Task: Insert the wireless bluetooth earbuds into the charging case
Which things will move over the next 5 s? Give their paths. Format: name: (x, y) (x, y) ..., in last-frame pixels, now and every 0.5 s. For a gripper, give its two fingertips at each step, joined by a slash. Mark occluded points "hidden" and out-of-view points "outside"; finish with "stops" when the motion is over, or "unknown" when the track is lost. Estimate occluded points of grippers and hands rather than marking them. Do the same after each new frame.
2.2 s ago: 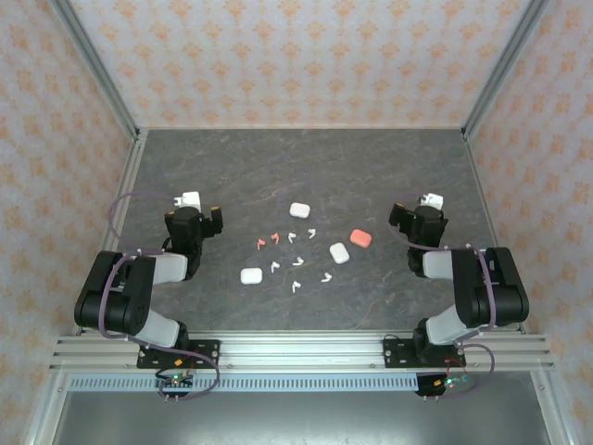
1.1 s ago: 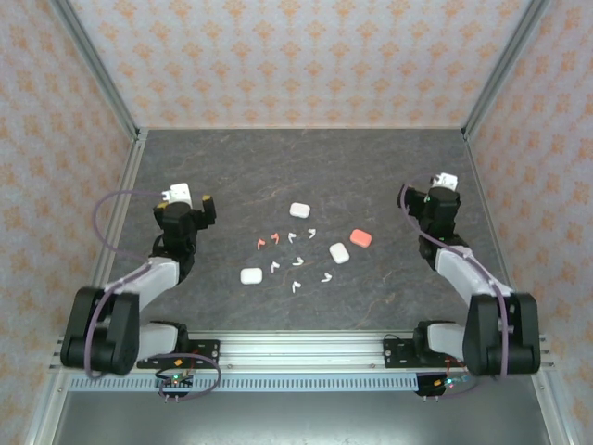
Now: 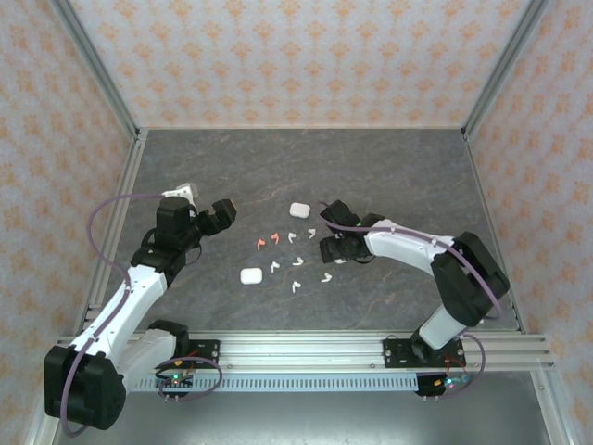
white charging case A: (339, 253) (339, 253) hidden hidden (314, 211) (311, 212) (310, 212) (308, 210) (304, 208) (301, 208) (299, 209)
robot's left gripper: (201, 215)/(229, 204) (200, 217)/(229, 206) (207, 213)/(235, 204) (248, 206)/(269, 204) (283, 209)/(298, 211) (299, 214)/(309, 216) (305, 216)/(311, 217) (306, 213)/(309, 214) (299, 210)/(302, 213) (297, 209)/(299, 212) (295, 211)/(297, 215)
robot's right gripper: (330, 253)/(354, 248) (331, 258)/(350, 254) (333, 252)/(346, 248) (322, 216)/(333, 207) (314, 221)/(323, 209) (310, 222)/(318, 210) (308, 222)/(316, 209) (308, 230)/(326, 204) (318, 222)/(336, 201) (312, 214)/(327, 196) (310, 208)/(325, 190)

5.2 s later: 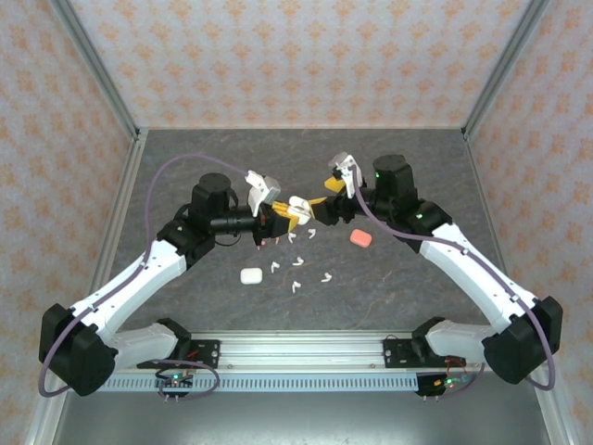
white charging case A: (298, 210) (292, 219) (286, 228) (284, 231) (284, 231) (283, 229) (283, 226) (286, 225) (292, 225) (297, 225) (297, 226)
white earbud A: (311, 233) (311, 233) (311, 233) (311, 233) (311, 233) (313, 236) hidden hidden hidden (306, 216) (304, 219)
robot's left gripper: (295, 214)/(297, 218) (290, 223)/(292, 228) (281, 235)/(283, 240) (281, 235)/(283, 240) (281, 235)/(283, 240) (281, 233)/(283, 238) (279, 233)/(282, 237) (287, 230)/(290, 235) (295, 229)/(297, 234) stops
robot's right gripper: (310, 203)/(325, 185) (321, 198)/(338, 184) (322, 229)/(337, 227) (308, 226)/(320, 225) (306, 229)/(316, 228) (309, 230)/(315, 229) (320, 222)/(325, 220) (328, 195)/(333, 192) (311, 210)/(315, 205) (308, 211)/(312, 207) (307, 217)/(310, 212)

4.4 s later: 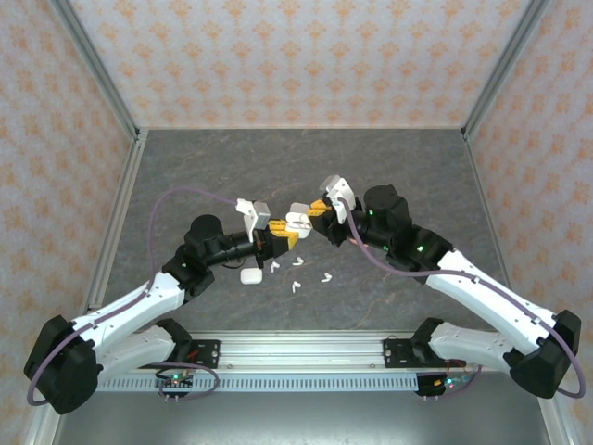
white charging case A: (297, 225) (297, 226) (297, 227) (297, 227) (296, 226) (295, 224) (294, 222) (286, 221) (281, 221) stops
white earbud A: (307, 215) (304, 218) (302, 222) (299, 225) (297, 226) (295, 226) (294, 226) (290, 224) stops
robot's left gripper: (295, 229)/(297, 234) (295, 229)/(297, 233) (295, 229)/(297, 233) (295, 231)/(297, 235) (294, 229)/(296, 233) (293, 226)/(295, 230) (293, 226)/(295, 231) (284, 225)/(286, 231) (277, 225)/(280, 231) stops
robot's right gripper: (309, 211)/(313, 206) (307, 215)/(311, 211) (305, 219)/(308, 215) (302, 223)/(305, 218) (300, 224)/(306, 218) (297, 222)/(305, 212) (297, 213)/(311, 199) (321, 188)/(339, 186) (295, 226)/(310, 224) (284, 230)/(296, 227) (282, 233)/(292, 230)

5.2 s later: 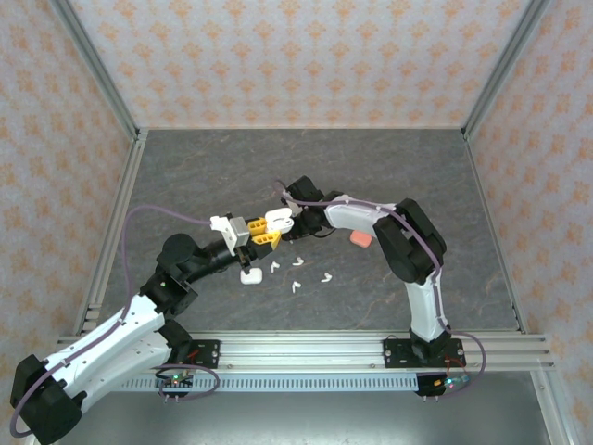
white charging case A: (279, 221) (279, 221) (280, 218) (286, 221) (297, 219) (296, 218) stops
white earbud A: (285, 224) (285, 224) (287, 221) (292, 221) (303, 219) hidden hidden hidden hidden hidden hidden
white earbud B: (291, 237) (289, 239) hidden hidden hidden (294, 209) (292, 213) (290, 216) stops
robot's left gripper: (276, 225)/(279, 231) (276, 225)/(279, 230) (275, 223)/(278, 228) (284, 225)/(287, 228) (295, 223)/(298, 226) stops
robot's right gripper: (284, 235)/(293, 232) (289, 235)/(293, 233) (301, 229)/(305, 228) (322, 197)/(326, 195) (309, 197)/(313, 195) (296, 201)/(300, 199) (294, 205)/(297, 202) (289, 209)/(293, 206) (284, 211)/(296, 201) (302, 198)/(325, 185) (287, 221)/(301, 211)

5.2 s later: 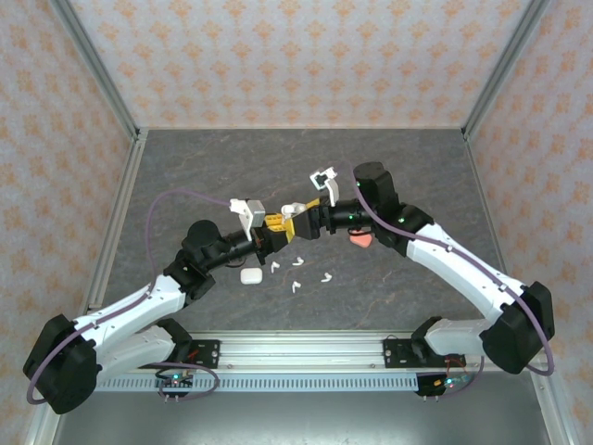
white charging case A: (293, 217) (293, 222) (284, 201) (263, 201) (262, 211) stops
robot's left gripper: (292, 221)/(295, 225) (293, 222)/(295, 226) (281, 204)/(285, 205) (261, 204)/(264, 203) (260, 215)/(265, 213) (243, 213)/(261, 206) (226, 202)/(248, 196) (223, 206)/(246, 199) (223, 206)/(246, 200) (224, 208)/(246, 201) (247, 203)/(264, 201)
robot's right gripper: (286, 224)/(298, 214) (293, 222)/(304, 209) (329, 194)/(357, 190) (340, 213)/(371, 214) (339, 218)/(370, 220) (319, 216)/(348, 209) (289, 212)/(311, 198) (287, 215)/(306, 202) (292, 223)/(307, 211) (298, 222)/(306, 214) (310, 217)/(319, 207)

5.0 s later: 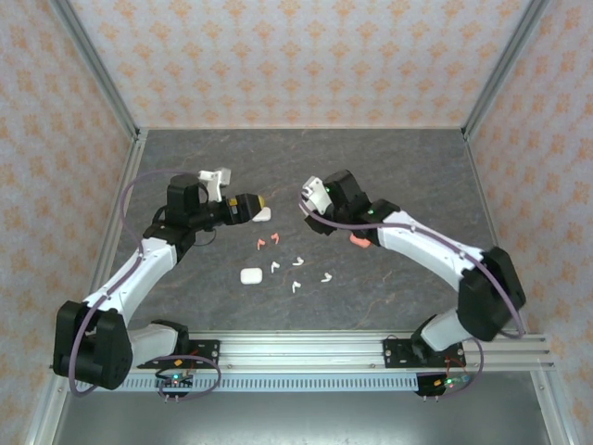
white charging case B: (308, 208) (304, 210) (301, 212) (298, 214) (295, 212) (291, 210) (290, 209) (290, 208) (269, 201) (251, 194) (250, 197)
robot's left gripper: (246, 204)/(263, 202) (282, 207)/(294, 211) (292, 214)/(298, 217) (296, 217)/(298, 218) (290, 214)/(292, 216) (288, 212)/(290, 215) (287, 211)/(289, 214) (287, 213)/(289, 216) (256, 200)/(259, 202) (249, 199)/(252, 201) (247, 204)/(250, 206)
robot's right gripper: (310, 217)/(319, 207) (303, 224)/(310, 212) (301, 225)/(308, 212) (299, 228)/(308, 211) (311, 219)/(334, 194) (302, 215)/(319, 201) (300, 209)/(317, 196) (303, 201)/(321, 189) (312, 220)/(327, 215) (311, 254)/(326, 251) (292, 277)/(303, 273)

